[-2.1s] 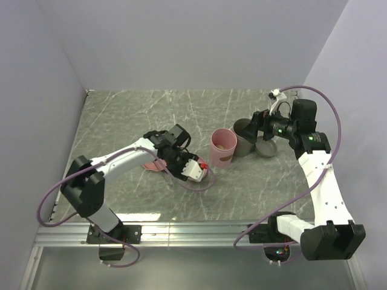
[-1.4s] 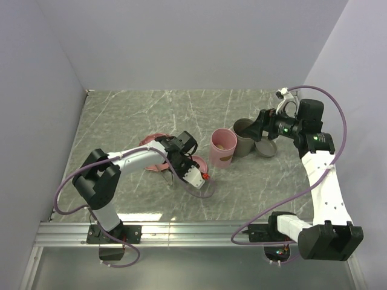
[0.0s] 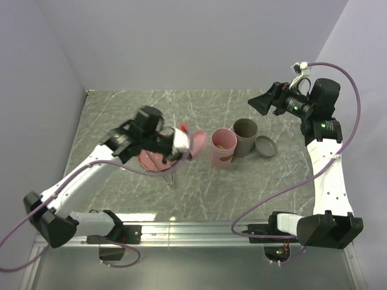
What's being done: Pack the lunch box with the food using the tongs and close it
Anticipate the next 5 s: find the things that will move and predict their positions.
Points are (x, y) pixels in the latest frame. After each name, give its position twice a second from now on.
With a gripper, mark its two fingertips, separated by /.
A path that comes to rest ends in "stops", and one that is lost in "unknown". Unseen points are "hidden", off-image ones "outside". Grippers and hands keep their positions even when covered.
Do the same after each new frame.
pink lid with brown strap: (198, 143) (186, 107) (188, 102) (189, 102) (190, 103) (200, 101) (212, 98) (224, 124) (226, 135) (225, 138) (223, 139)
robot's left gripper: (192, 158)/(192, 158) (185, 115)/(185, 115) (188, 106)/(188, 106) (188, 105)/(188, 105) (190, 107)/(190, 107) (190, 108)/(190, 109) (167, 90)/(179, 95) (155, 93)/(172, 100) stops
robot's right gripper: (249, 100)/(263, 98) (240, 94)/(245, 95) (199, 107)/(202, 105) (196, 103)/(196, 102) (195, 103)/(195, 103) (197, 104)/(197, 104) (217, 96)/(217, 96) (228, 122)/(228, 122) (229, 135)/(229, 135) (226, 135)/(226, 135) (224, 138)/(224, 138)

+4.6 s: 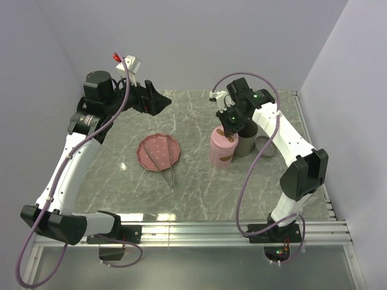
pink lid with brown strap: (224, 138) (223, 140) (222, 140) (222, 140) (221, 139) (221, 140) (220, 142) (210, 151) (193, 166) (188, 169) (188, 169)
pink cylindrical container: (223, 148) (222, 149) (222, 149) (221, 149) (221, 149) (220, 150) (220, 151) (210, 160) (194, 174) (189, 176) (189, 176)
robot's left gripper: (154, 93)/(171, 100) (154, 93)/(171, 100) (154, 93)/(171, 100) (155, 95)/(171, 102) (155, 96)/(171, 103) (155, 97)/(171, 104) (155, 98)/(171, 105) (154, 98)/(170, 104) (149, 98)/(165, 101) (145, 98)/(160, 99) (147, 98)/(161, 101)
robot's right gripper: (226, 135)/(226, 135) (224, 138)/(224, 138) (225, 137)/(225, 137) (223, 139)/(223, 139) (223, 136)/(223, 136) (223, 137)/(223, 137) (222, 140)/(222, 140) (213, 146)/(213, 146) (193, 165)/(193, 165) (189, 166)/(191, 164) (212, 142)/(220, 136)

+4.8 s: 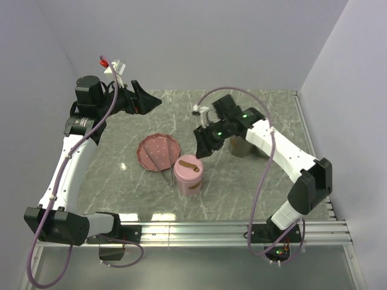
gray lid with brown strap: (265, 147) (265, 147) (265, 147) (265, 147) (268, 149) (273, 154) (274, 149) hidden hidden hidden hidden
robot's left gripper: (146, 98)/(161, 100) (149, 98)/(162, 102) (155, 99)/(167, 105) (162, 103)/(173, 111) (166, 109)/(176, 116) (167, 110)/(178, 117) (167, 113)/(177, 123) (178, 112)/(188, 123) (198, 142)/(208, 155) (207, 146)/(215, 158) (210, 151)/(215, 157)
robot's right gripper: (197, 157)/(203, 151) (249, 135)/(261, 130) (269, 146)/(280, 143) (266, 151)/(274, 150) (260, 154)/(266, 152) (263, 159)/(263, 159) (263, 151)/(263, 151) (239, 172)/(239, 172) (231, 181)/(231, 181) (228, 176)/(228, 176) (228, 177)/(228, 177)

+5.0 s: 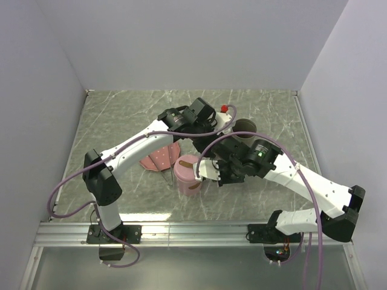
gray lid with brown strap: hidden hidden hidden hidden hidden (206, 126) (190, 99) (185, 91) (187, 91) (189, 93) (189, 95)
robot's left gripper: (211, 151)/(215, 156) (214, 154)/(216, 157) (217, 155)/(217, 155) (215, 149)/(215, 149) (212, 147)/(212, 147) (197, 118)/(197, 118) (183, 93)/(183, 93) (180, 86)/(180, 86) (184, 88)/(184, 88) (186, 90)/(186, 90) (187, 90)/(187, 90)
robot's right gripper: (228, 177)/(228, 177) (228, 175)/(228, 175) (227, 175)/(227, 175) (222, 167)/(222, 154) (227, 139)/(235, 120) (240, 110)/(258, 95) (219, 94)/(223, 94) (205, 92)/(202, 95) (197, 95)/(193, 98) (196, 95)/(193, 98) (194, 97)/(193, 98)

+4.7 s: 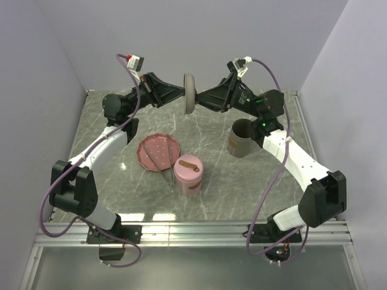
gray lid with brown strap: (190, 94) (189, 95) (199, 95) (222, 111) (245, 126) (246, 126) (245, 127) (243, 130) (239, 134) (226, 153) (220, 168)
gray cylindrical container: (242, 138) (242, 138) (242, 138) (242, 138) (242, 138) (242, 138) (242, 138) (241, 139) (238, 143) (225, 162) (219, 176)
robot's left gripper: (186, 90)/(186, 90) (187, 92)/(187, 92) (181, 91)/(182, 91) (165, 90)/(174, 93) (164, 100)/(173, 105) (163, 103)/(173, 108) (163, 103)/(173, 109) (163, 104)/(173, 109) (163, 104)/(173, 109) (162, 105)/(172, 110) (159, 107)/(169, 110)
robot's right gripper: (195, 96)/(193, 98) (193, 99)/(193, 99) (202, 98)/(202, 98) (232, 105)/(232, 105) (250, 125)/(250, 125) (249, 124)/(249, 124) (248, 124)/(248, 124) (247, 129)/(247, 129) (242, 134)/(242, 134) (227, 154)/(227, 154) (221, 173)/(221, 173)

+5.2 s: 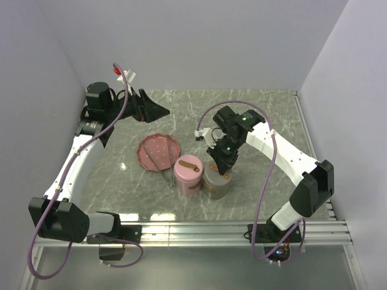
robot's left gripper: (159, 108)/(169, 111) (158, 110)/(168, 113) (158, 111)/(168, 115) (155, 120)/(166, 126) (169, 151)/(172, 170) (175, 152)/(176, 171) (183, 157)/(183, 172) (187, 163)/(188, 175) (189, 164)/(190, 176) (189, 165)/(190, 177) (186, 154)/(189, 170)
robot's right gripper: (221, 174)/(221, 174) (221, 174)/(221, 174) (219, 176)/(222, 171) (221, 165)/(227, 156) (223, 169)/(229, 159) (211, 167)/(217, 157) (209, 171)/(214, 162) (211, 172)/(216, 162) (216, 175)/(221, 165) (216, 174)/(221, 164) (216, 169)/(223, 158)

